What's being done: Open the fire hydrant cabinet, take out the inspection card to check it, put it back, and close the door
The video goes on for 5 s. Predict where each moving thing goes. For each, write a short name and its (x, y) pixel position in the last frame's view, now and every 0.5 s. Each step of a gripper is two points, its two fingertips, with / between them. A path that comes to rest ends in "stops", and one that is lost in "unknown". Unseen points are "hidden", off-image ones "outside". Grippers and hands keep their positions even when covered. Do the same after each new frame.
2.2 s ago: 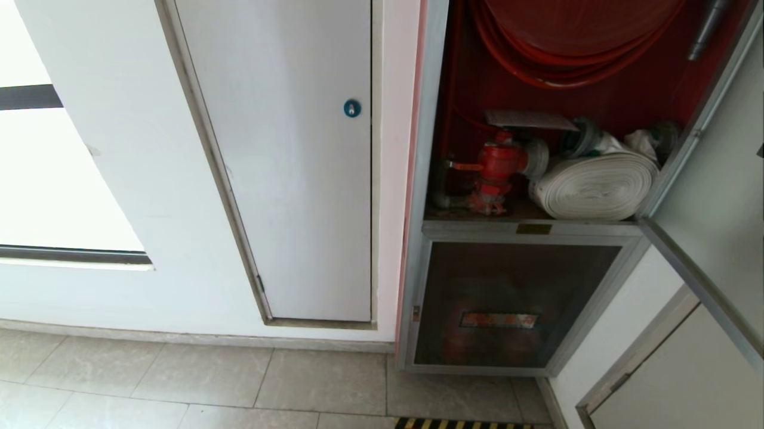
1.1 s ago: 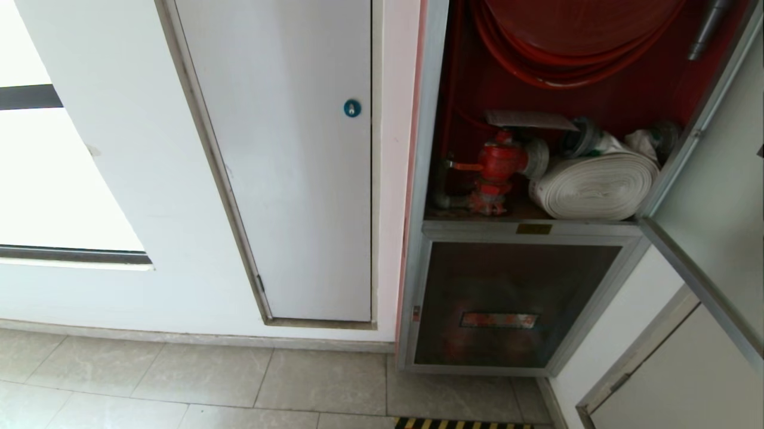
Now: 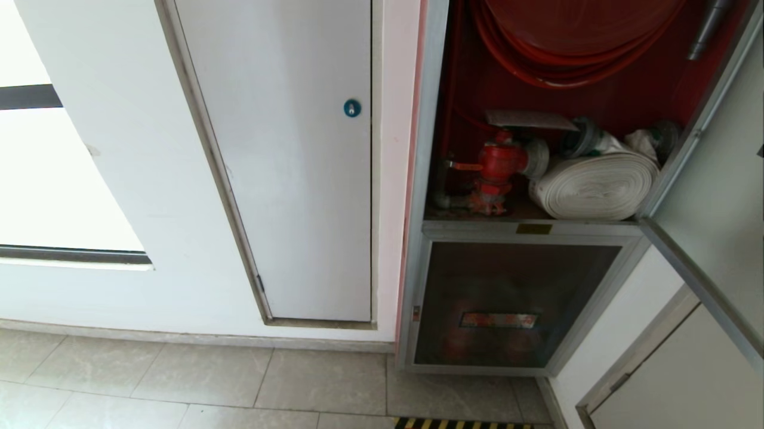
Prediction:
frosted glass cabinet door with sticker: (723, 197) (723, 197) (723, 197) (723, 197) (723, 197) (723, 197) (723, 198) (722, 199) (721, 207) (718, 218) (713, 229)

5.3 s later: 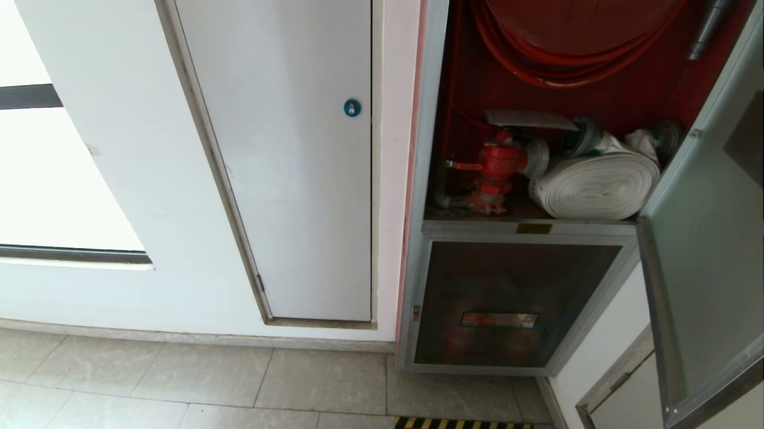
frosted glass cabinet door with sticker: (710, 236) (699, 223) (688, 199) (661, 160) (634, 129) (606, 119) (592, 116) stops
black robot gripper: outside outside outside outside (604, 141)/(605, 137) (562, 133)/(564, 129) (551, 134)/(554, 130) (565, 143)/(568, 140) (639, 168)/(641, 164) outside outside

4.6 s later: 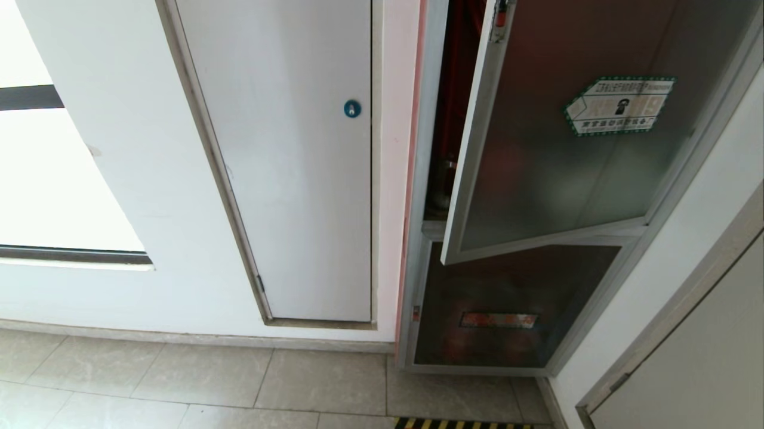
frosted glass cabinet door with sticker: (592, 116) (592, 116) (592, 116) (592, 116) (592, 116) (599, 119) (618, 134) (640, 158) (666, 205) (672, 216) (672, 216)

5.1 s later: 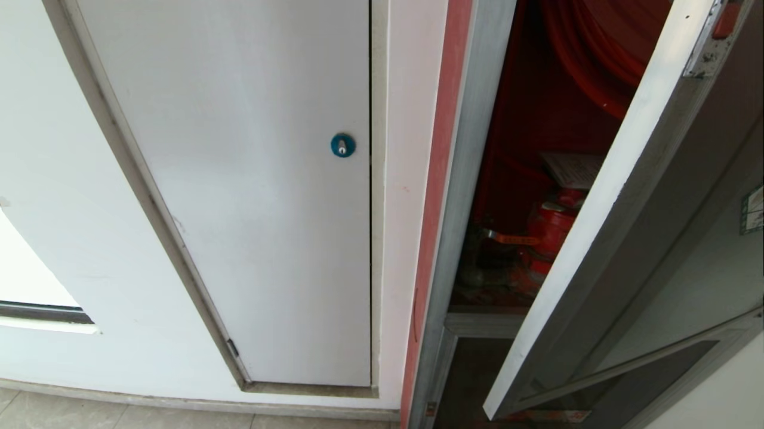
frosted glass cabinet door with sticker: (672, 216) (672, 216) (672, 216) (672, 216) (672, 216) (672, 216) (672, 216) (669, 211) (659, 198) (640, 180) (629, 171)
black robot gripper: outside outside outside outside (747, 366)/(750, 360) (676, 354)/(680, 347) (638, 311)/(642, 304) (611, 264)/(614, 257) (581, 225)/(584, 219) (544, 187)/(547, 181) (517, 156)/(519, 150)

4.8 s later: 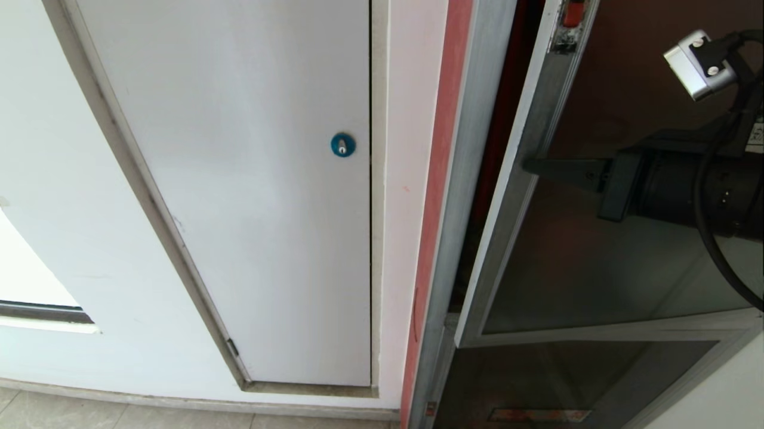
frosted glass cabinet door with sticker: (632, 173) (625, 168) (623, 166) (622, 163) stops
black robot gripper: (523, 167)/(525, 161) (507, 139)/(510, 134) (503, 130)/(505, 125) (500, 123)/(502, 118) (497, 116)/(499, 111) (508, 116)/(511, 111) (518, 116)/(521, 111) outside outside outside outside

